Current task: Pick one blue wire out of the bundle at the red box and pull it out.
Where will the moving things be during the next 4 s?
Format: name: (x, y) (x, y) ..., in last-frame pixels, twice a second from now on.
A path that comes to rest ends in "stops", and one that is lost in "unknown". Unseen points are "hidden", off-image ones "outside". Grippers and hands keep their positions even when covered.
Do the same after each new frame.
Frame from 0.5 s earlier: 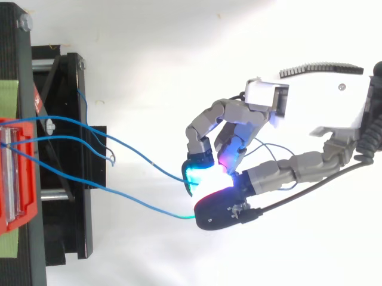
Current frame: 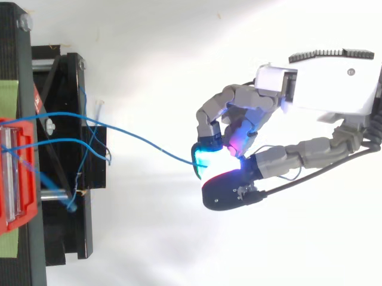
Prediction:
blue wire: (167, 153) (162, 143) (156, 134) (150, 124) (149, 127) (147, 130) stops
blue wire: (69, 201) (72, 199) (76, 197) (79, 195) stops
robot's hand: (240, 184) (237, 179) (235, 179) (216, 161) (209, 165) stops

